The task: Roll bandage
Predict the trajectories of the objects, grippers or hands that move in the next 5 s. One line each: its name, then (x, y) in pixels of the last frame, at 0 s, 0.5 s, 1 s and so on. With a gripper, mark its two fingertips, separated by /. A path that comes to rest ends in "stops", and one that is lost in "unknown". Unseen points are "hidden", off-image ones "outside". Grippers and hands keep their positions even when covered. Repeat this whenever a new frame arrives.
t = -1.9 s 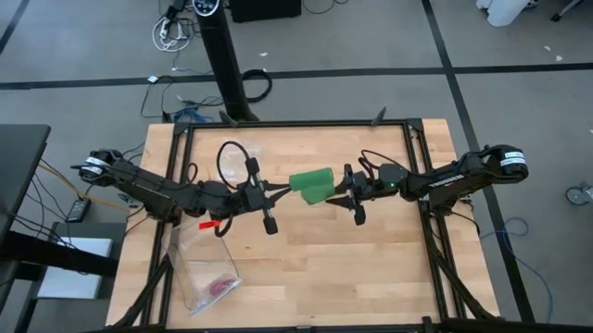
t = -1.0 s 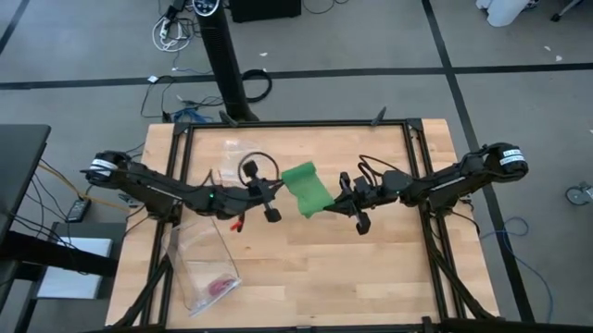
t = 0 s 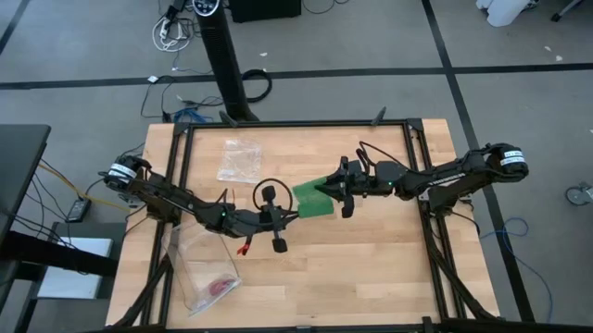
green bandage: (313, 198) (314, 208) (315, 212) (315, 199) (317, 197) (318, 194) (318, 191) (316, 183) (311, 180) (315, 180) (319, 185)
robot's left gripper: (302, 213)/(302, 213) (302, 225)/(302, 225) (300, 215)/(300, 215) (302, 205)/(302, 205) (303, 204)/(303, 205) (303, 200)/(303, 200) (304, 198)/(304, 198) (302, 188)/(302, 188) (293, 179)/(294, 179) (301, 181)/(301, 181) (305, 189)/(305, 189)
robot's right gripper: (315, 187)/(315, 182) (315, 179)/(316, 170) (328, 189)/(328, 178) (328, 201)/(327, 186) (333, 198)/(333, 184) (327, 199)/(327, 184) (316, 193)/(317, 184) (318, 197)/(318, 197) (321, 203)/(321, 202) (320, 199)/(320, 198) (325, 195)/(324, 182)

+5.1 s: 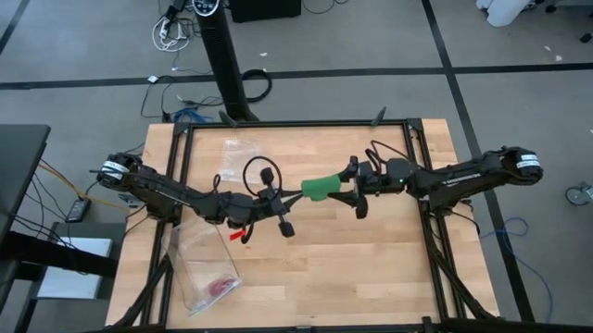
robot's right gripper: (328, 195)/(326, 181) (328, 202)/(327, 197) (329, 199)/(329, 199) (337, 196)/(335, 190) (333, 179)/(333, 178) (323, 196)/(323, 196) (322, 197)/(322, 197) (324, 204)/(323, 200) (334, 207)/(331, 195) (330, 202)/(329, 199) (330, 203)/(330, 202)

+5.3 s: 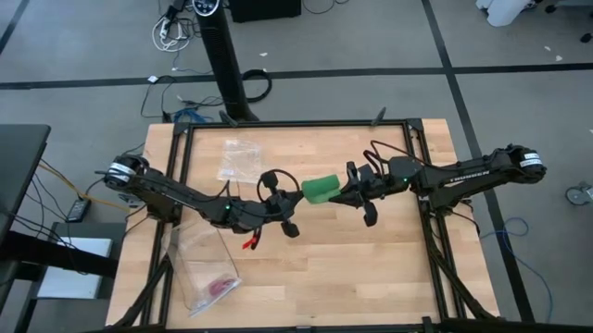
green bandage: (321, 189) (320, 187) (320, 189) (321, 193) (323, 195) (324, 194) (324, 201) (326, 209) (326, 215) stops
robot's left gripper: (306, 190)/(306, 190) (309, 196)/(309, 196) (312, 204)/(312, 204) (312, 206)/(312, 206) (311, 206)/(311, 206) (314, 202)/(314, 202) (312, 207)/(312, 207) (312, 215)/(312, 215) stops
robot's right gripper: (329, 200)/(329, 200) (327, 191)/(326, 185) (328, 194)/(326, 185) (328, 197)/(326, 187) (332, 201)/(330, 190) (324, 203)/(324, 202) (318, 202)/(318, 202) (320, 206)/(320, 206) (326, 203)/(326, 201) (321, 208)/(321, 208) (327, 199)/(327, 197)

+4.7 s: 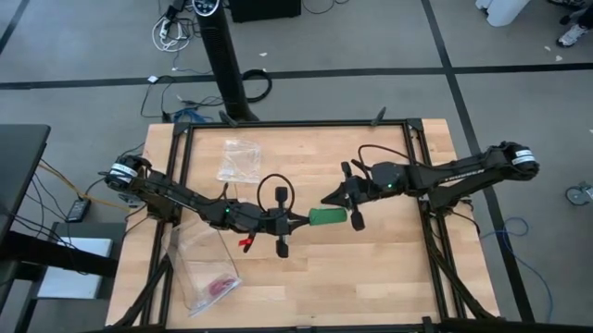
green bandage: (328, 216) (327, 215) (326, 214) (324, 213) (318, 203) (313, 195) stops
robot's left gripper: (313, 219)/(313, 220) (312, 218)/(312, 219) (312, 218)/(312, 218) (311, 216)/(311, 216) (303, 204)/(303, 204) (309, 201)/(309, 201) (296, 192)/(297, 194) (289, 190)/(290, 194) (261, 191)/(262, 196) (248, 188)/(250, 194) (236, 179)/(239, 186)
robot's right gripper: (322, 202)/(322, 201) (330, 205)/(330, 203) (331, 208)/(331, 208) (330, 206)/(330, 206) (338, 190)/(338, 189) (339, 190)/(339, 189) (339, 190)/(339, 190) (339, 191)/(339, 191) (340, 195)/(340, 194) (332, 200)/(332, 198) (329, 201)/(329, 198)

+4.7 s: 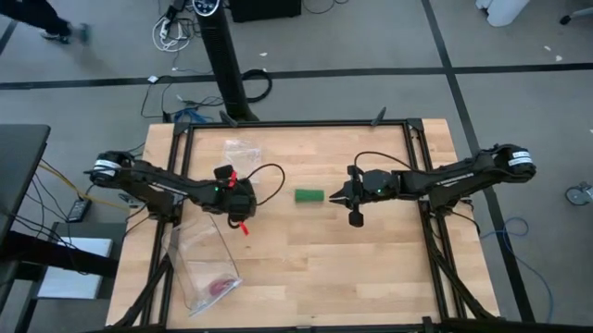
small clear plastic bag: (240, 161) (240, 161) (241, 160) (241, 158) (252, 160) (283, 179) (297, 188) (303, 192) (306, 192) (306, 179) (309, 163)
robot's left gripper: (239, 184)/(241, 191) (237, 180)/(240, 188) (237, 176)/(239, 182) (247, 176)/(247, 177) (256, 173)/(256, 174) (288, 187)/(288, 187) (295, 189)/(295, 189) (299, 189)/(299, 189) (306, 189)/(306, 189) (299, 174)/(299, 174) (308, 165)/(308, 165)
robot's right gripper: (330, 201)/(330, 198) (329, 201)/(329, 198) (328, 201)/(328, 198) (328, 198)/(328, 196) (328, 198)/(328, 196) (324, 196)/(324, 187) (319, 193)/(318, 186) (318, 191)/(318, 191) (318, 191)/(318, 191) (325, 179)/(326, 176) (318, 173)/(318, 172)

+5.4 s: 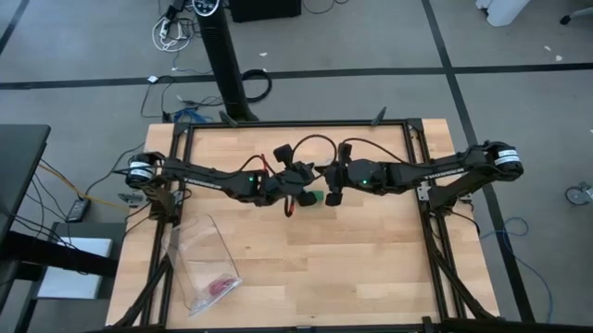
small clear plastic bag: (312, 161) (312, 159) (311, 149) (313, 161) (318, 179) (320, 183) (318, 182) (319, 182) (321, 187) (321, 190) (318, 193)
robot's left gripper: (313, 163)/(313, 163) (309, 163)/(309, 163) (309, 162)/(309, 162) (307, 163)/(307, 163) (317, 176)/(317, 176) (319, 177)/(319, 177) (309, 165)/(311, 171) (295, 174)/(297, 185) (290, 177)/(292, 187) (291, 179)/(292, 186) (296, 185)/(296, 189)
robot's right gripper: (315, 169)/(315, 169) (314, 165)/(314, 165) (319, 163)/(319, 163) (326, 173)/(327, 169) (342, 182)/(343, 175) (338, 181)/(338, 180) (339, 176)/(339, 176) (342, 175)/(342, 175) (347, 180)/(347, 180) (347, 180)/(347, 180) (343, 183)/(343, 183)

